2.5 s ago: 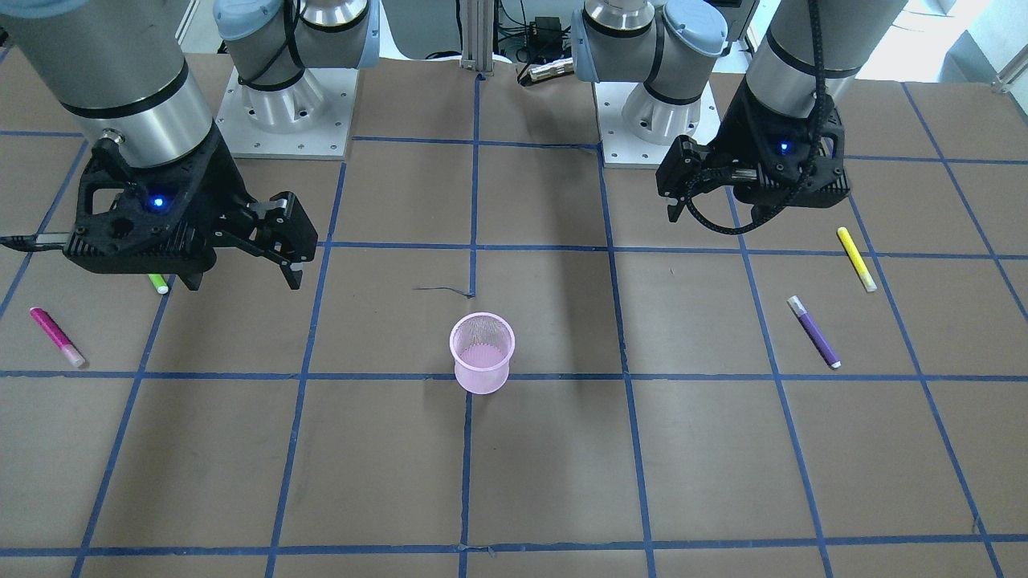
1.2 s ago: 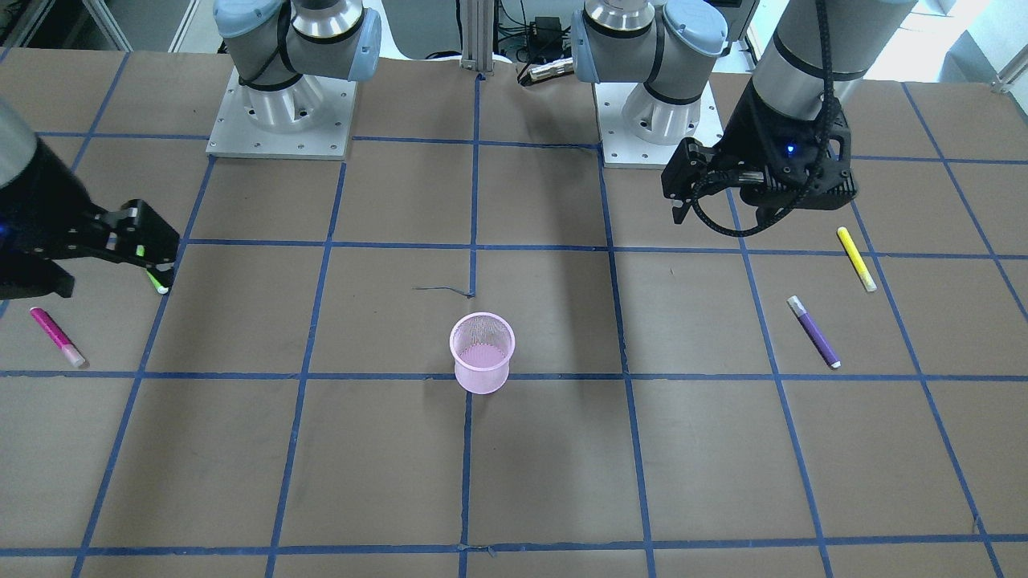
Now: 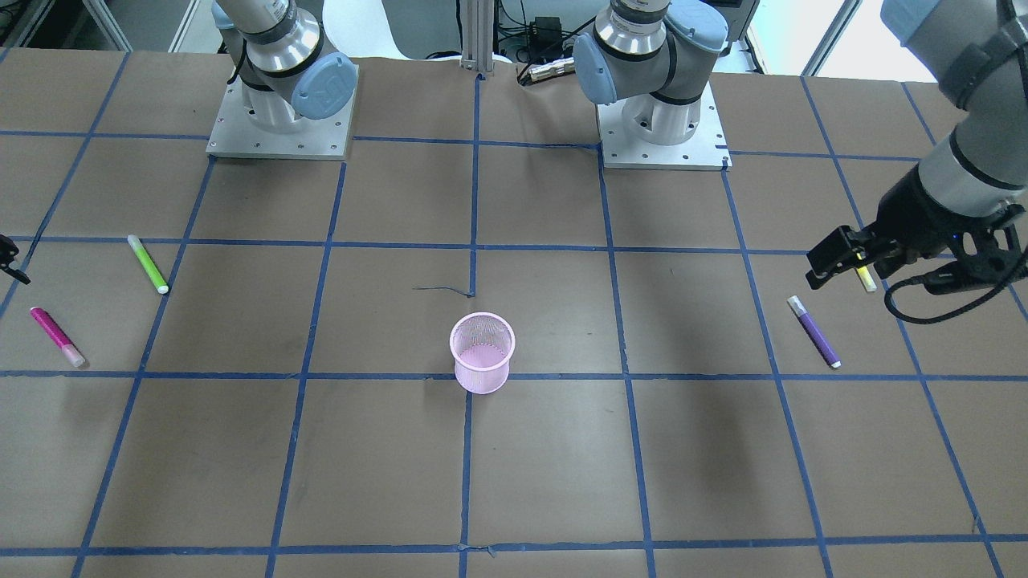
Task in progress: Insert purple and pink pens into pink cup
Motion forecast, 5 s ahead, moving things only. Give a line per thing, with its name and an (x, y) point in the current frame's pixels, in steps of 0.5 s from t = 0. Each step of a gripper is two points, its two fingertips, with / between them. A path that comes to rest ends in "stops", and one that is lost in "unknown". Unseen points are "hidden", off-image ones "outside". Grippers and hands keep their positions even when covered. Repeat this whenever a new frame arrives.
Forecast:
pink pen: (58, 337) (58, 337) (57, 338) (56, 339) (55, 340) (73, 348) (105, 362) (148, 372) (288, 351) (407, 333) (421, 328)
purple pen: (814, 332) (814, 332) (814, 332) (814, 332) (814, 332) (814, 332) (814, 332) (816, 333) (826, 338) stops
robot's left gripper: (872, 275)/(810, 284) (895, 312)/(844, 328) (882, 338)/(837, 356) (862, 351)/(819, 369) (854, 357)/(812, 374) (846, 360)/(813, 375) (839, 364)/(815, 374) (841, 361)/(829, 366) (844, 362)/(837, 365) (867, 380)/(858, 383) (858, 387)/(848, 390)
robot's right gripper: (25, 283)/outside (45, 282)/outside (60, 295)/(14, 336) (56, 313)/(16, 347) (52, 322)/(28, 343) (44, 328)/(35, 336) (49, 344)/(39, 353) (132, 362)/(123, 373) (282, 349)/(276, 360) (387, 321)/(384, 332) (411, 314)/(408, 325)

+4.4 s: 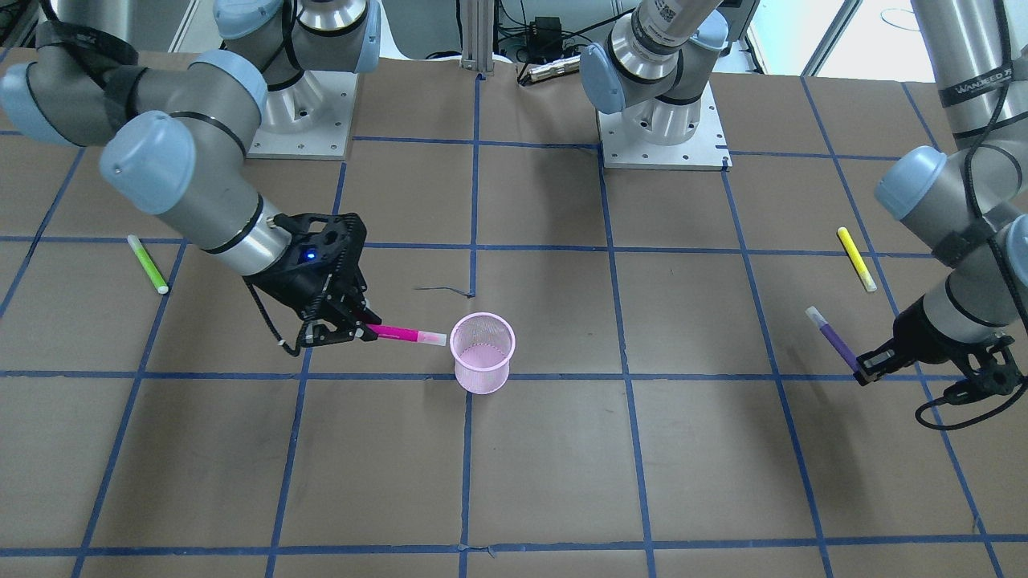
pink pen: (405, 334) (419, 329) (432, 324) (446, 320) (456, 327) (466, 334) (475, 348) stops
purple pen: (835, 342) (828, 345) (821, 348) (815, 351) (814, 352) (813, 352) (813, 355) (737, 372) (659, 381) (590, 363) (522, 346)
robot's left gripper: (865, 377)/(856, 380) (859, 387)/(849, 389) (851, 389)/(841, 392) (847, 392)/(836, 394) (845, 392)/(835, 394) (844, 393)/(834, 395) (845, 395)/(835, 397) (802, 422)/(791, 424) (680, 422)/(669, 424) (578, 394)/(567, 397) (534, 373)/(523, 376)
robot's right gripper: (375, 325)/(372, 336) (407, 315)/(405, 326) (421, 311)/(419, 321) (430, 308)/(429, 317) (440, 317)/(440, 326) (453, 325)/(454, 336) (448, 312)/(449, 344) (402, 283)/(397, 317) (322, 232)/(304, 266) (307, 204)/(275, 236) (319, 203)/(266, 220)

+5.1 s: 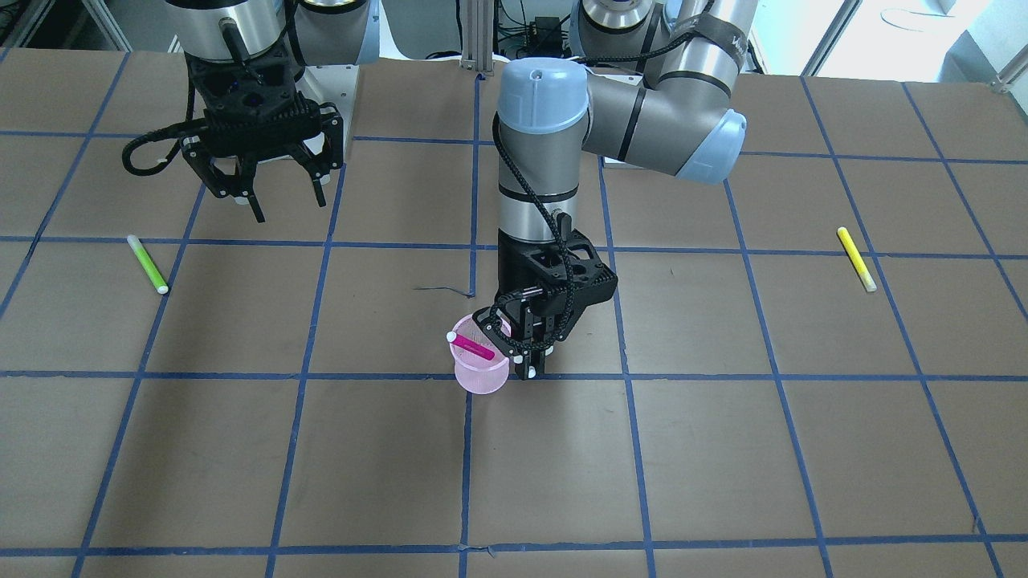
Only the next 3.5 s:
purple pen: (508, 342) (502, 344) (496, 347) (488, 348) stops
robot's left gripper: (534, 372)/(522, 376) (525, 376)/(514, 380) (520, 371)/(510, 374) (528, 365)/(498, 375) (554, 353)/(489, 371) (624, 351)/(552, 364) (697, 321)/(624, 324) (750, 269)/(677, 266)
robot's right gripper: (319, 202)/(264, 216) (326, 196)/(271, 195) (335, 195)/(272, 192) (340, 193)/(261, 189) stops

